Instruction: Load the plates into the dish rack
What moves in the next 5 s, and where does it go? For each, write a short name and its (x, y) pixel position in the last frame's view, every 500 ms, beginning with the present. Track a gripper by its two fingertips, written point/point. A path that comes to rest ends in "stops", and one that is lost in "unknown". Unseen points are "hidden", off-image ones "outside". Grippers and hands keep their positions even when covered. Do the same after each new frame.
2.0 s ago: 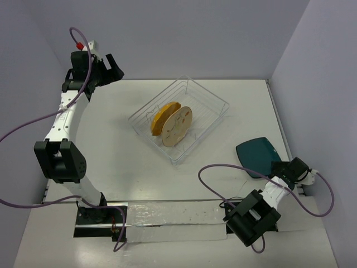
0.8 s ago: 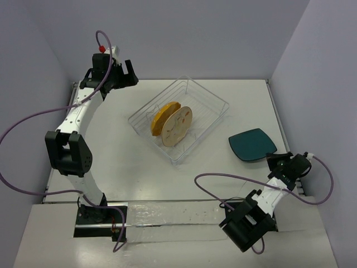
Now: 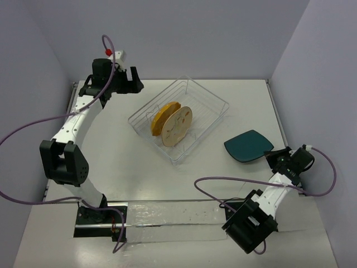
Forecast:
dark teal square plate: (249, 146) (244, 148) (242, 149) (242, 151) (242, 150) (242, 150) (241, 151) (240, 152) (239, 152) (238, 151) (237, 150)
robot's left gripper: (127, 86)/(144, 86) (187, 115)/(192, 135) (219, 148)/(219, 168) (225, 153)/(236, 162) (222, 169)/(237, 163) (224, 169)/(237, 158) (230, 165)/(239, 153) (226, 169)/(235, 158) (220, 174)/(232, 163) (226, 170)/(236, 158) (229, 171)/(237, 159)
robot's right gripper: (265, 152)/(265, 152) (262, 155)/(262, 155) (257, 156)/(257, 156) (257, 157)/(257, 157) (258, 156)/(258, 156) (257, 157)/(257, 157) (256, 158)/(256, 158) (255, 159)/(255, 159) (255, 158)/(255, 158) (254, 156)/(254, 156) (252, 155)/(252, 155)

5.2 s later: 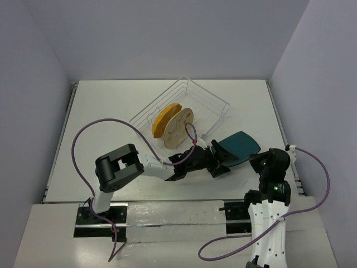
dark teal square plate: (237, 149) (237, 150) (236, 152) (235, 154) (231, 154) (223, 154) (214, 142) (221, 120) (201, 112) (184, 123) (182, 125)
robot's left gripper: (229, 171)/(237, 160) (229, 172)/(236, 162) (230, 169)/(233, 164) (230, 173)/(233, 169) (228, 167)/(231, 165) (214, 161)/(216, 160) (203, 150)/(206, 150) (205, 123)/(208, 124) (178, 110)/(181, 111) (173, 122)/(175, 123) (172, 122)/(175, 124)
robot's right gripper: (251, 156)/(251, 156) (250, 157)/(250, 157) (250, 163)/(250, 163) (250, 170)/(250, 170) (249, 167)/(250, 168) (247, 148)/(254, 157) (247, 140)/(254, 150) (251, 132)/(263, 143) (254, 129)/(270, 141) (253, 130)/(270, 142) (252, 131)/(268, 144)

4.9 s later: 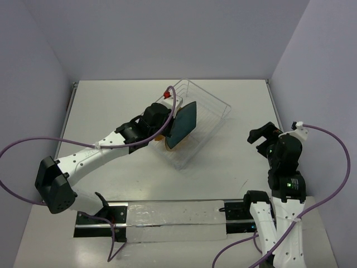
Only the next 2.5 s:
dark teal square plate: (181, 125) (183, 123) (185, 125) (184, 128) (185, 132) (185, 136)
robot's left gripper: (172, 123)/(174, 124) (174, 121)/(176, 122) (175, 123)/(178, 124) (174, 129)/(177, 130) (172, 129)/(178, 131) (168, 132)/(180, 135)

